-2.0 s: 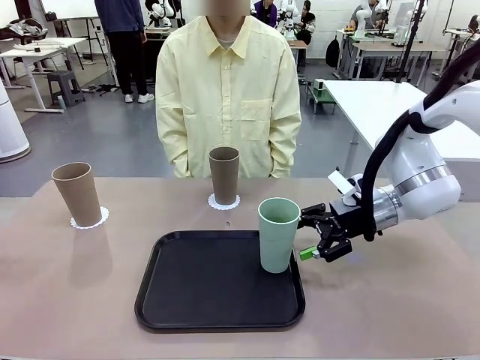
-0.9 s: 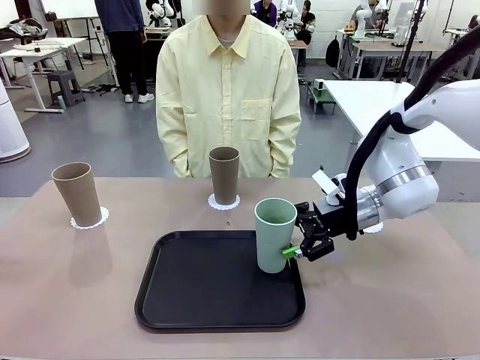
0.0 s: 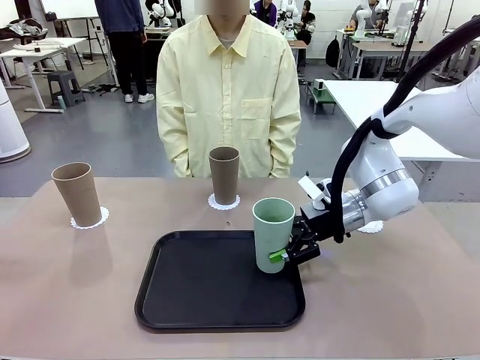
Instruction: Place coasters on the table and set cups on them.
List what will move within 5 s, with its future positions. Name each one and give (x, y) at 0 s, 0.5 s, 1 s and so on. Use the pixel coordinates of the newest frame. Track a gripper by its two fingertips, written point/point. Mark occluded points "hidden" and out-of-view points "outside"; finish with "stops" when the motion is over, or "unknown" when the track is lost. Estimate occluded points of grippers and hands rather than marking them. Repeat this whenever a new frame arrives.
light green cup: (272, 235) (280, 215) (310, 153) (322, 154) (352, 155) (386, 156) (394, 156) (390, 160) (384, 171) (380, 183) (379, 191)
robot's right gripper: (259, 238)/(267, 253) (268, 212)/(275, 232) (301, 158)/(303, 171) (305, 157)/(307, 170) (343, 164)/(345, 176) (376, 161)/(378, 173) (378, 163)/(380, 175) (378, 164)/(379, 176) (364, 178)/(368, 191) (363, 187)/(369, 201) (361, 196)/(368, 210)

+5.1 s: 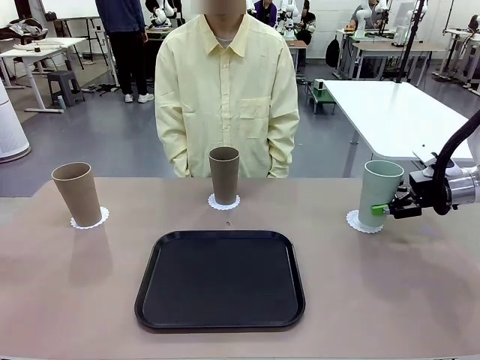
robot's right gripper: (361, 197)/(368, 211) (356, 197)/(363, 211) (354, 198)/(362, 212) (354, 200)/(361, 213) (355, 198)/(364, 214) (356, 200)/(365, 215) (364, 209)/(373, 224) (385, 211)/(390, 225) (420, 196)/(409, 203) (434, 184)/(412, 185) (431, 176)/(405, 176)

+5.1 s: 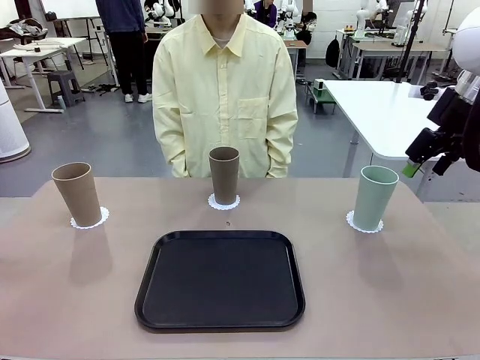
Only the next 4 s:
robot's right gripper: (431, 176)/(406, 176) (432, 176)/(407, 176) (432, 176)/(406, 176) (436, 175)/(411, 172) (473, 168)/(459, 145) outside outside outside outside

